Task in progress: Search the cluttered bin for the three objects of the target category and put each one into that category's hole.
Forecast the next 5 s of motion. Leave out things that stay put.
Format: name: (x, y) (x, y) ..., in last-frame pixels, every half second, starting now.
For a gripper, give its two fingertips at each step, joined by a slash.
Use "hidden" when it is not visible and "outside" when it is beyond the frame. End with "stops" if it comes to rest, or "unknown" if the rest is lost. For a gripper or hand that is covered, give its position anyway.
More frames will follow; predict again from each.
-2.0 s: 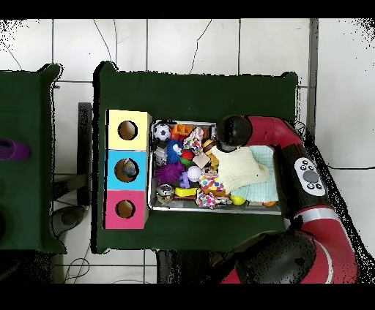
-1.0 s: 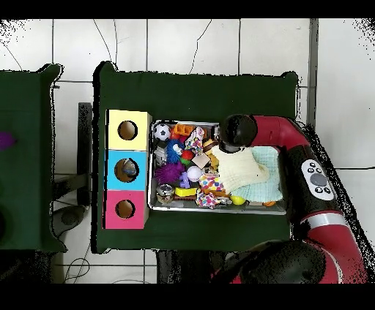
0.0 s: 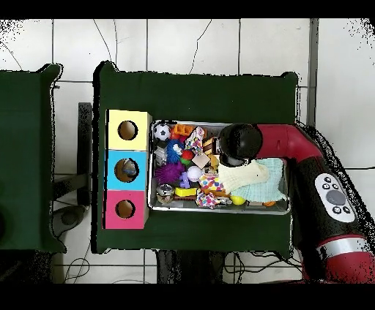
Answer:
cream cloth: (239, 166) (239, 166) (239, 167) (238, 168) (237, 168) (235, 168) (224, 167) (205, 167) (197, 168) (191, 169) (187, 171)
gripper: (220, 148)/(231, 148) (212, 157)/(222, 157) (214, 153)/(225, 153) (218, 153)/(218, 153) (216, 153)/(216, 153) (213, 153)/(213, 153) (205, 154)/(205, 154) (185, 157)/(185, 157) (179, 163)/(179, 163) (163, 170)/(163, 170) (160, 173)/(160, 173)

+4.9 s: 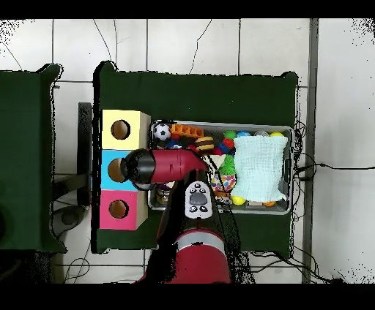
gripper: (160, 173)/(160, 173) (159, 174)/(159, 174) (163, 174)/(163, 174) (175, 175)/(175, 175) (181, 178)/(181, 178) (175, 175)/(175, 175) (173, 171)/(173, 171) (172, 163)/(175, 164) (170, 158)/(180, 164) (181, 156)/(190, 162) (206, 160)/(215, 167)

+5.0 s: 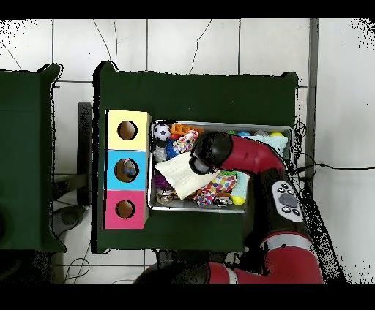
cream cloth: (188, 173) (196, 171) stops
gripper: (203, 159)/(212, 166) (217, 161)/(226, 167) (215, 159)/(224, 163) (214, 159)/(223, 163) (210, 160)/(220, 163) (195, 163)/(206, 164) (194, 164)/(206, 166) (202, 168)/(214, 171) (218, 169)/(229, 173) (237, 171)/(248, 175) (248, 167)/(258, 173)

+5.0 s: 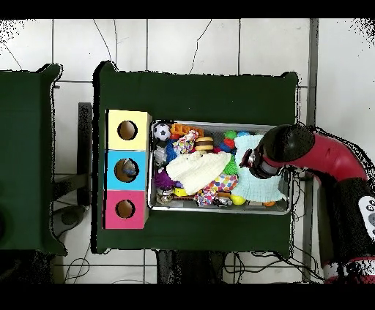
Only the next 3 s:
gripper: (248, 167)/(258, 173) (250, 171)/(260, 175) (249, 173)/(260, 177) (249, 168)/(260, 172) (241, 169)/(252, 172) (231, 170)/(242, 173) (229, 170)/(240, 173)

